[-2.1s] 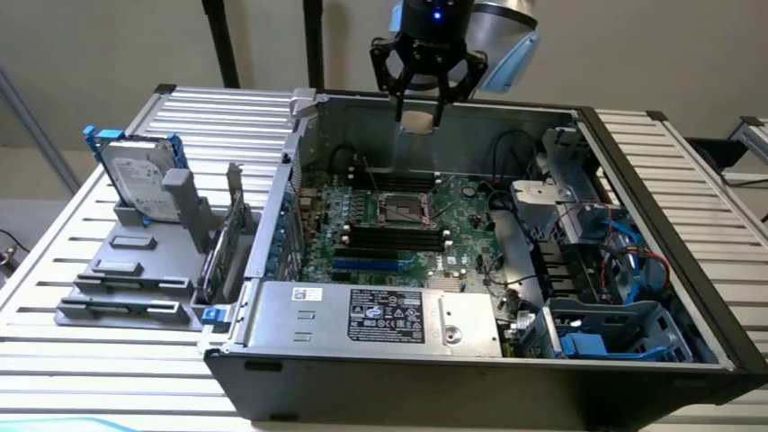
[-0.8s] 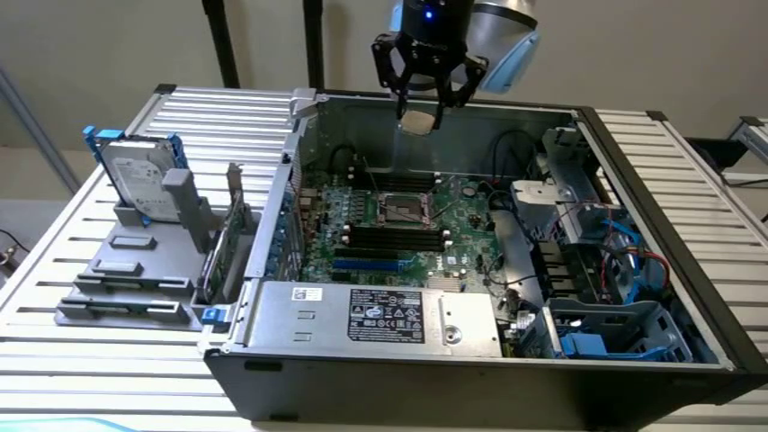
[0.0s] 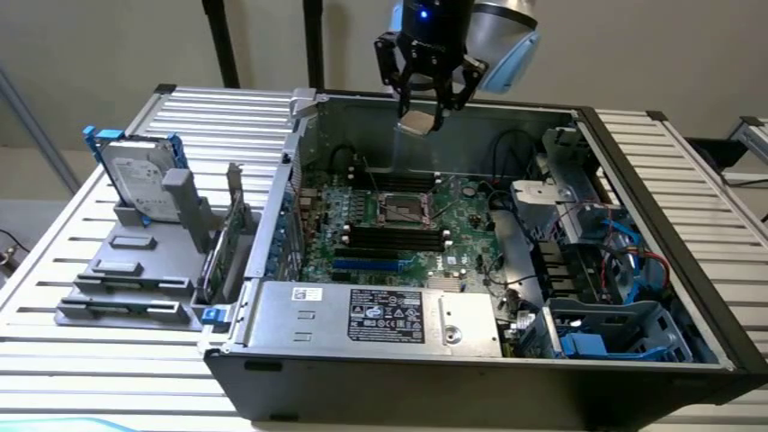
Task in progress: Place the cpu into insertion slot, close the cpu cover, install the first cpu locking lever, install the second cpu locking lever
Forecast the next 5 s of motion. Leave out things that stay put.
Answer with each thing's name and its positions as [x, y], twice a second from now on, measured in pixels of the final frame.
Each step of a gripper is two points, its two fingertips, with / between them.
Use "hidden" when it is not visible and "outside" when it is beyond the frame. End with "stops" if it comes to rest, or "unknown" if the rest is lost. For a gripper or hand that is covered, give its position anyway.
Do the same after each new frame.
gripper: [434, 129]/[404, 118] [434, 130]/[406, 118] [434, 131]/[407, 118] [434, 132]/[409, 118] [433, 133]/[410, 118] [433, 134]/[412, 118] [432, 135]/[414, 118] [431, 135]/[415, 118] stops

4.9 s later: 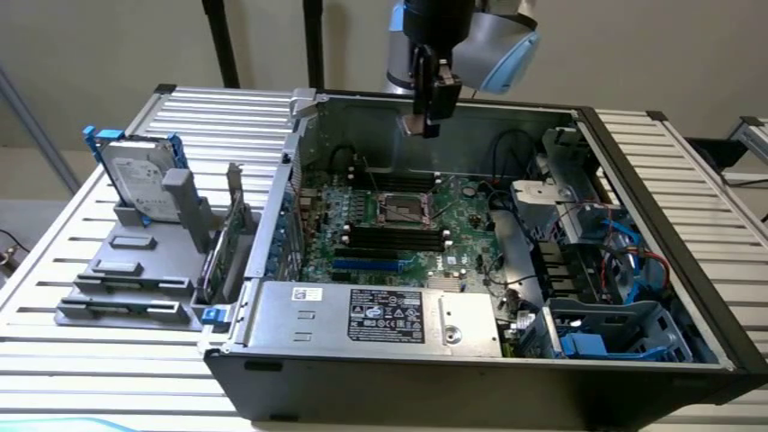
square silver CPU: [418, 124] [418, 124] [418, 127] [418, 130] [417, 137] [416, 143] [415, 150] [414, 156] [413, 161] [412, 166] [411, 169]
gripper: [429, 137]/[420, 119] [427, 138]/[422, 120] [426, 141]/[422, 122] [423, 145]/[421, 126] [423, 152]/[420, 133] [422, 160]/[420, 141] [421, 167]/[419, 147] [421, 173]/[418, 153] [419, 178]/[417, 158] [418, 182]/[416, 161] [417, 184]/[415, 164]

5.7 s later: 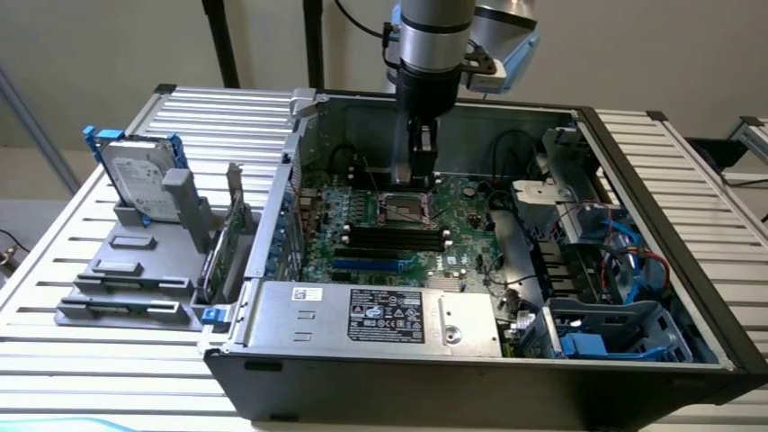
square silver CPU: [409, 174] [409, 175] [409, 176] [408, 177] [408, 179] [407, 182] [407, 186] [406, 189] [406, 192] stops
gripper: [416, 189]/[413, 169] [415, 192]/[413, 172] [415, 193]/[413, 172] [415, 193]/[413, 172] [415, 193]/[413, 173] [414, 197]/[412, 176] [413, 201]/[411, 181] [412, 205]/[411, 185] [411, 209]/[410, 189] [411, 214]/[409, 193] [410, 218]/[408, 197]

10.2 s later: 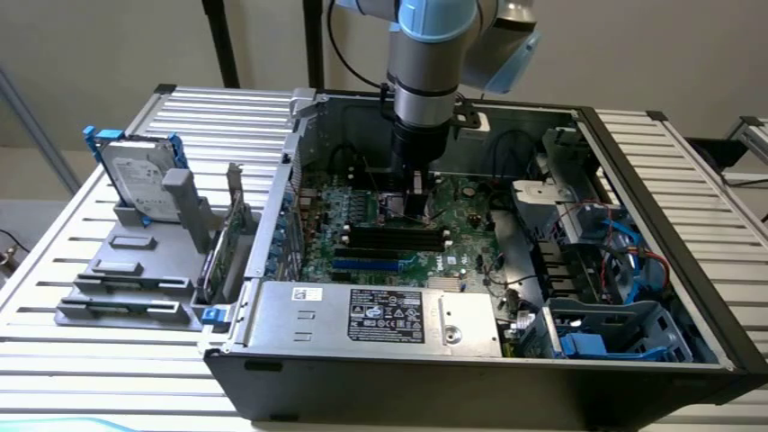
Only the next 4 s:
gripper: [409, 225]/[407, 205] [409, 226]/[407, 203] [409, 221]/[408, 198] [405, 214]/[404, 192] [391, 209]/[390, 196] [379, 204]/[379, 200] stops

